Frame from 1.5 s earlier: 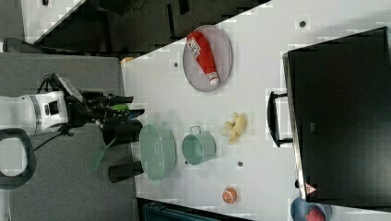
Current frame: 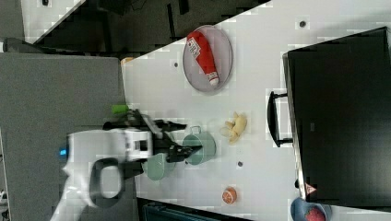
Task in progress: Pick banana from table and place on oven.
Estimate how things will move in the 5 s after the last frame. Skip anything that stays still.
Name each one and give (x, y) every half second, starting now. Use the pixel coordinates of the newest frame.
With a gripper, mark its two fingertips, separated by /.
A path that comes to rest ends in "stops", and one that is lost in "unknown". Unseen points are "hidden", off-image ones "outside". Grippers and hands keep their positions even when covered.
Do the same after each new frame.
peeled yellow plush banana: (236, 127) (236, 127) (237, 128) (237, 127) (237, 123) (198, 123) (174, 123) (195, 125) (222, 127) (262, 127) (302, 128)
black two-finger gripper: (202, 147)/(187, 126) (220, 137)/(205, 118) (237, 143)/(224, 124) (244, 140)/(234, 126) (238, 127)/(233, 122) (199, 128)/(192, 122) (174, 130)/(166, 122) (194, 132)/(186, 123) (222, 134)/(213, 124) (264, 135)/(255, 123) (306, 135)/(296, 123)

